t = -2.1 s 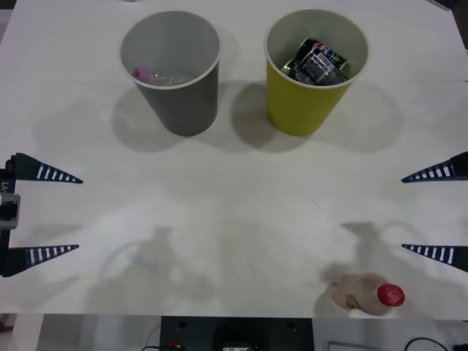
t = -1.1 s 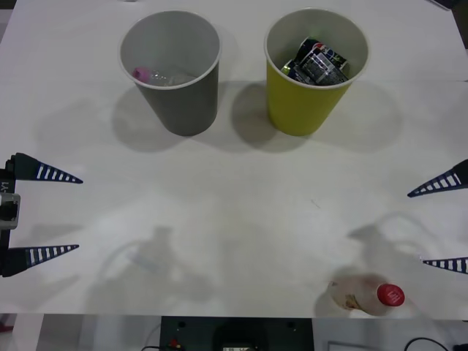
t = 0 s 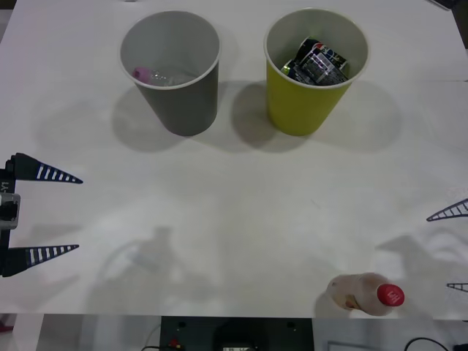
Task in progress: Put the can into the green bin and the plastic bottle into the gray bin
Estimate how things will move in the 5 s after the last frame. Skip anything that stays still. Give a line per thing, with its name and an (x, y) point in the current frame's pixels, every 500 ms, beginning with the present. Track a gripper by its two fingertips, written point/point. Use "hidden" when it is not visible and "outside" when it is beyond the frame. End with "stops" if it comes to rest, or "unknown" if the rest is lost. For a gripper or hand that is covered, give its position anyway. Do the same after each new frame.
plastic bottle with red cap: (365, 294) (365, 294) (365, 294) (365, 294) (365, 294) (365, 300) (364, 279) (362, 256) (361, 233) (342, 190) (324, 147)
robot's right gripper: (450, 286)/(430, 226) (441, 316)/(419, 254) (410, 323)/(396, 263) (376, 326)/(368, 267) (353, 328)/(349, 271) (350, 307)/(349, 291) (350, 298)/(349, 284) (353, 269)/(351, 254) (346, 240)/(347, 227) (330, 211)/(334, 199) (309, 167)/(315, 157)

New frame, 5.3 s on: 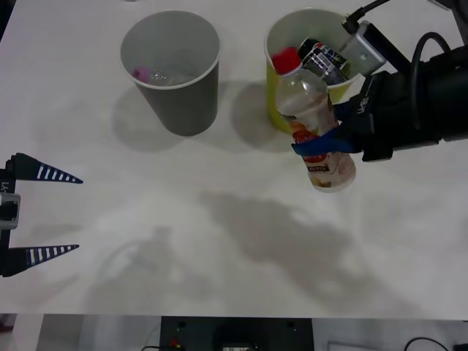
plastic bottle with red cap: (314, 124) (279, 71) (231, 29) (189, 10) (172, 14) (177, 36) (183, 50) stops
robot's right gripper: (297, 137)/(302, 127) (263, 81)/(269, 71) (217, 34)/(225, 26) (173, 9)/(183, 3) (152, 10)/(162, 3) (142, 18)/outside (195, 0)/outside (266, 21)/outside (333, 90)/(343, 46) (390, 158)/(390, 99) (425, 207)/(419, 143)

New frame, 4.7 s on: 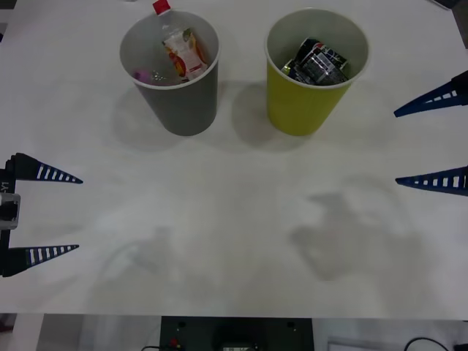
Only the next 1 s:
robot's right gripper: (402, 176)/(400, 115) (429, 218)/(422, 154) (430, 235)/(424, 173)

